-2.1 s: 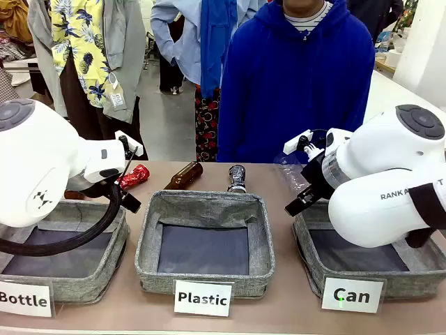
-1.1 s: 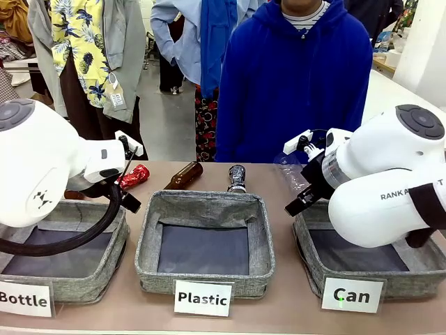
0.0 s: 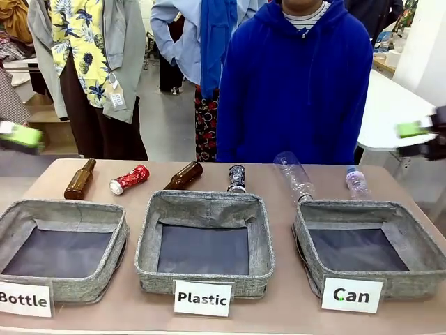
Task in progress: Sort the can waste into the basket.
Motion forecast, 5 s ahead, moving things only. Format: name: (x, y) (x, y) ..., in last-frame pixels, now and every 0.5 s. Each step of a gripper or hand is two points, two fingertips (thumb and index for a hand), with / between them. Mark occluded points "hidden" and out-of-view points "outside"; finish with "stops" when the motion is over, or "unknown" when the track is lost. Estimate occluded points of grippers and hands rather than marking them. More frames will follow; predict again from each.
dark brown glass bottle: (184, 177) (184, 177) (184, 177) (184, 177) (184, 177) (184, 177) (176, 174) (145, 156) (111, 172) (84, 227) (92, 245)
hand on the left: outside (237, 162)/(231, 164) (241, 141)/(237, 145) (226, 145)/(217, 149) (205, 170)/(185, 171) (201, 181)/(178, 177) (193, 177)/(172, 173) (166, 159)/(139, 151) (137, 170)/(107, 163) (111, 213)/(82, 216) (110, 220)/(84, 231)
robot's left gripper: (22, 142)/(29, 153) outside outside outside outside outside outside outside outside outside outside
robot's right gripper: (406, 155)/(409, 131) outside outside (443, 193)/(445, 164) (329, 160)/(302, 143) (306, 155)/(275, 144) outside outside (394, 166)/(372, 148) (312, 161)/(281, 152) (277, 155)/(245, 149)

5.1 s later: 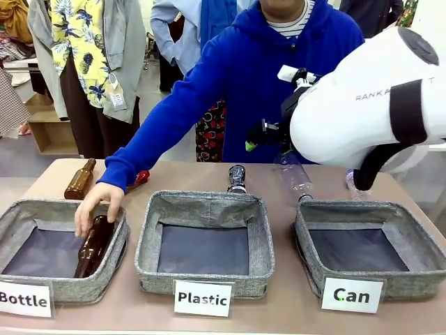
hand on the left: (110, 221)/(84, 234) (151, 154)/(139, 163) (190, 125)/(186, 131) (221, 154)/(216, 157) outside outside outside outside outside outside outside
hand on the right: outside outside outside outside outside outside outside (318, 146)/(323, 155) (340, 161)/(356, 164) outside outside
robot's right gripper: (279, 153)/(247, 147) (273, 160)/(242, 155) (297, 159)/(268, 147) (311, 169)/(283, 155) (266, 159)/(236, 155) (253, 163)/(223, 162) (250, 164)/(221, 162) (247, 168)/(219, 166) (239, 161)/(204, 166) (218, 174)/(180, 191) (314, 184)/(276, 186)

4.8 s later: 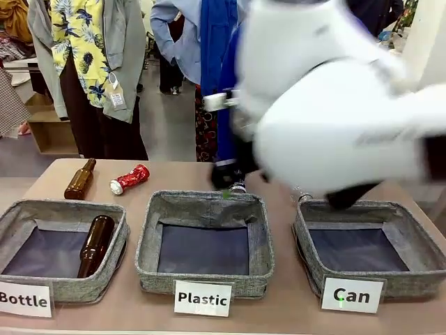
small plastic bottle with blue cap: hidden (287, 156) (234, 204) (217, 233) (198, 252) (208, 262) (208, 265) stops
hand on the right: outside (281, 147)/(291, 155) (231, 191)/(244, 207) (222, 212)/(239, 232) (256, 194)/(278, 209) (314, 145)/(322, 149) (305, 163)/(312, 165) outside outside outside outside
robot's right gripper: (264, 181)/(225, 193) (399, 199)/(366, 184) (445, 211)/(443, 176) (430, 192)/(445, 157) (403, 164)/(399, 132) (397, 161)/(387, 129) (427, 162)/(416, 129) (352, 150)/(326, 130) (293, 143)/(259, 137) (291, 147)/(256, 144) (269, 158)/(237, 157)

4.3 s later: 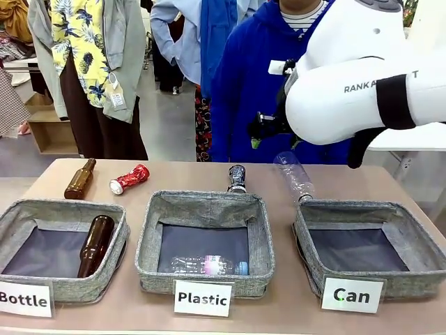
amber glass bottle: (80, 181) (80, 181) (80, 181) (80, 181) (80, 181) (83, 178) (83, 170) (72, 173) (67, 206) (67, 233) (59, 246)
crushed black can: (237, 180) (237, 180) (237, 180) (237, 180) (237, 180) (237, 180) (237, 180) (243, 176) (265, 170) (306, 176) (350, 197)
hand on the left: outside outside outside (110, 163)/(85, 161) (100, 176)/(73, 168) (99, 177)/(75, 168) (99, 170)/(77, 162) (94, 164)/(72, 158) (91, 185)/(77, 182) (92, 198)/(77, 205) (101, 193)/(89, 203)
robot's right gripper: (289, 147)/(254, 145) (282, 153)/(248, 152) (263, 162)/(232, 159) (262, 168)/(232, 163) (242, 179)/(214, 176) (243, 180)/(216, 177) (243, 183)/(224, 182) (239, 180)/(232, 180) (267, 160)/(256, 159) (305, 165)/(295, 163) (344, 193)/(337, 190)

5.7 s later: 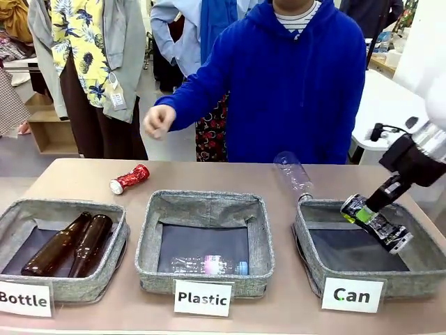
crushed black can: (376, 224) (364, 232) (352, 240) stops
large clear plastic bottle: (295, 178) (295, 178) (295, 178) (295, 178) (295, 178) (295, 178) (295, 178) (297, 178) (291, 179) (278, 153) (249, 158)
hand on the left: (162, 131)/(157, 137) outside outside outside outside (255, 142)/(254, 148) (307, 149)/(298, 166) (304, 162)/(300, 170) (300, 166)/(283, 179) (281, 139)/(266, 159) (254, 146)/(234, 160)
robot's left gripper: outside outside outside outside outside outside outside outside (51, 183)/(30, 179) (65, 166)/(37, 161) (70, 169)/(46, 163)
robot's right gripper: (366, 214)/(359, 219) (357, 200)/(352, 211) (361, 203)/(354, 221) (352, 198)/(340, 206) (357, 178)/(361, 152) (354, 172)/(360, 139) (358, 174)/(364, 142) stops

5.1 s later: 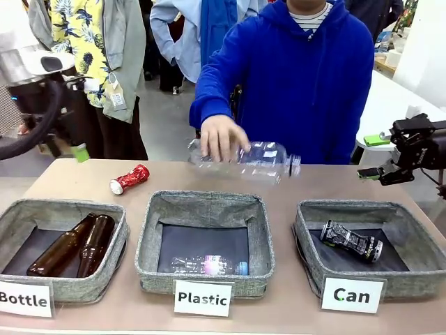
crushed red can: (130, 179) (130, 179) (130, 179) (130, 179) (130, 179) (130, 179) (130, 179) (130, 179) (128, 176) (101, 177) (56, 179)
large clear plastic bottle: (243, 161) (231, 188) (219, 214) (207, 240) stops
hand on the left: (249, 149)/(226, 161) (246, 153)/(228, 162) (244, 156)/(229, 163) (242, 160)/(231, 164) (248, 135)/(245, 141) outside outside outside outside outside outside
robot's left gripper: (81, 163)/(58, 158) (129, 158)/(109, 159) (62, 148)/(46, 149) (38, 164)/(23, 166) (103, 162)/(83, 159) (129, 169)/(110, 159) (132, 186)/(116, 173) (133, 189)/(125, 183) (132, 188)/(125, 182) (118, 171)/(111, 164) (53, 186)/(56, 175)

